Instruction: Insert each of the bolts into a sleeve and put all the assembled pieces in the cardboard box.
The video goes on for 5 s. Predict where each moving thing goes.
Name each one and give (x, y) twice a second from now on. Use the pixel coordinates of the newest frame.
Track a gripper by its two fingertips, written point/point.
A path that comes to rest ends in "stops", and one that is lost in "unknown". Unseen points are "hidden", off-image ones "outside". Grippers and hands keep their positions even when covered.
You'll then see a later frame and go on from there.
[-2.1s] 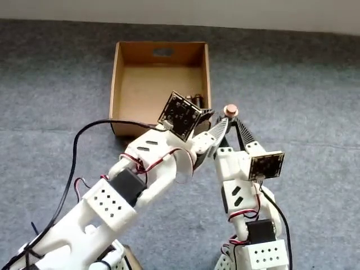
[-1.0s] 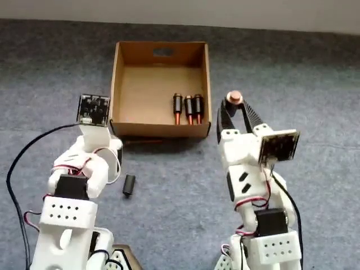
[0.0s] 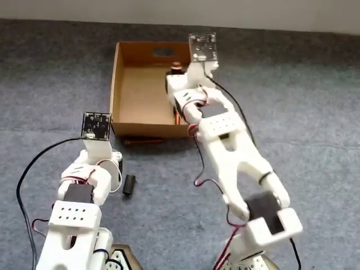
copper bolt: (177, 80) (169, 94) (165, 102) (166, 107) (166, 109) (166, 110) (166, 110) (166, 110) (166, 110) (166, 110) hidden
black sleeve: (177, 75) (167, 89) (164, 97) hidden hidden hidden (166, 105) hidden hidden hidden hidden
right gripper: (170, 74)/(183, 73) (161, 91)/(174, 88) (158, 99)/(171, 96) (159, 105)/(172, 101) (161, 100)/(175, 96) (162, 92)/(177, 89) (164, 85)/(180, 81) (154, 93)/(168, 88) (146, 99)/(160, 94) (153, 101)/(168, 97) (148, 141)/(165, 134)

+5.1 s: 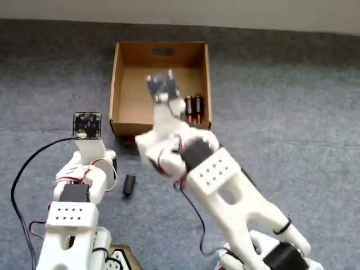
black sleeve: (129, 185) hidden hidden hidden hidden hidden hidden hidden (218, 139) (219, 143) (219, 146)
left gripper: (101, 160)/(110, 160) (77, 161)/(86, 158) (64, 162)/(72, 157) (58, 164)/(65, 157) (60, 162)/(68, 156) (61, 161)/(69, 155) (62, 160)/(70, 155) (81, 157)/(90, 155) (104, 154)/(114, 158) (123, 145)/(136, 148) (125, 142)/(136, 145)
right gripper: (147, 150)/(164, 143) (130, 176)/(148, 172) (124, 186)/(139, 183) (123, 186)/(135, 184) (161, 181)/(173, 176) (179, 180)/(190, 174) (182, 182)/(193, 176) (198, 154)/(211, 151) (211, 142)/(226, 140) (211, 146)/(227, 145) (211, 148)/(227, 147)

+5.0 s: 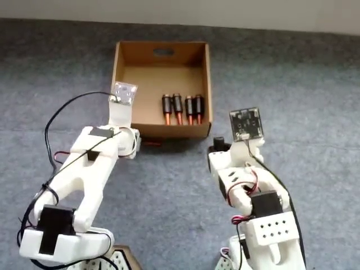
copper bolt: (142, 143) (142, 144) (141, 151) (141, 154) (141, 154) (141, 154) (136, 164) (133, 171) (141, 170) (141, 170) (142, 162)
left gripper: (125, 142)/(136, 145) (126, 143)/(135, 145) (126, 148)/(134, 151) (124, 155)/(134, 158) (134, 158)/(145, 150) (133, 158)/(143, 147) (130, 161)/(140, 156) (130, 163)/(139, 164) (139, 161)/(149, 164) (140, 160)/(149, 163) (141, 152)/(150, 155)

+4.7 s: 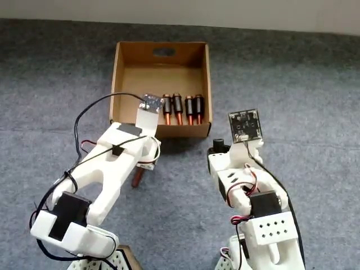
copper bolt: (141, 170) (143, 157) (145, 143) (156, 125) (169, 106) (182, 87) (202, 85) (213, 83) (223, 90) (227, 94) (225, 93)
black sleeve: (218, 148) (218, 139) (217, 131) (218, 125) (219, 120) (220, 115) (222, 116) (222, 116) (222, 116) hidden hidden
left gripper: (140, 160)/(148, 163) (141, 147)/(151, 149) (143, 133)/(154, 136) (153, 115)/(165, 117) (165, 96)/(178, 98) (177, 78)/(192, 78) (199, 74)/(214, 75) (212, 71)/(227, 74) (222, 79)/(237, 82) (226, 83)/(240, 86) (224, 82)/(238, 85)
right gripper: (210, 151)/(226, 148) (210, 141)/(226, 139) (210, 131)/(225, 130) (211, 125)/(226, 123) (212, 119)/(228, 118) (213, 114)/(230, 113) stops

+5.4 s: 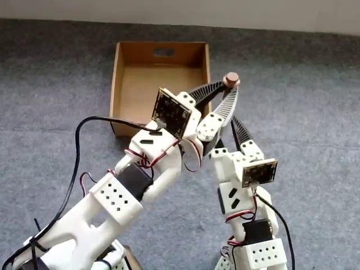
copper bolt: (226, 94) (223, 107) (219, 117) (219, 121) (216, 116) (193, 100) (169, 84) (158, 83) (156, 94) (154, 102) hidden
black sleeve: hidden hidden (219, 116) (220, 118) (217, 114) (192, 96) (167, 79) (156, 78) (154, 88) (152, 97) hidden
left gripper: (225, 84)/(238, 87) (221, 96)/(233, 99) (215, 106)/(228, 111) (205, 110)/(219, 116) (182, 115)/(187, 117) (147, 136)/(154, 137) (113, 157)/(120, 157) (100, 165)/(107, 165) stops
right gripper: (215, 115)/(231, 115) (214, 115)/(231, 115) (213, 116)/(229, 115) (213, 116)/(230, 114) (208, 111)/(226, 110) (184, 97)/(200, 94) (159, 82)/(174, 79) (149, 82)/(163, 78) (147, 92)/(161, 88) (146, 101)/(159, 96) (146, 102)/(161, 98)

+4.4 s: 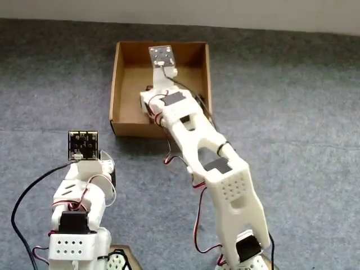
left gripper: (100, 165)/(107, 165) (100, 165)/(107, 165) (100, 165)/(107, 165) (100, 165)/(107, 165) (100, 165)/(107, 165) (100, 165)/(107, 165) (97, 162)/(105, 162) (96, 167)/(104, 168) (101, 188)/(108, 188) (103, 198)/(111, 198) (103, 199)/(110, 199)
right gripper: (146, 101)/(159, 96) (146, 102)/(161, 97) (146, 103)/(162, 99) (158, 96)/(175, 93) (178, 83)/(195, 83) (198, 70)/(215, 73) (208, 117)/(216, 117) (206, 151)/(211, 151) (217, 169)/(221, 168) (222, 180)/(227, 178) (221, 187)/(227, 185)

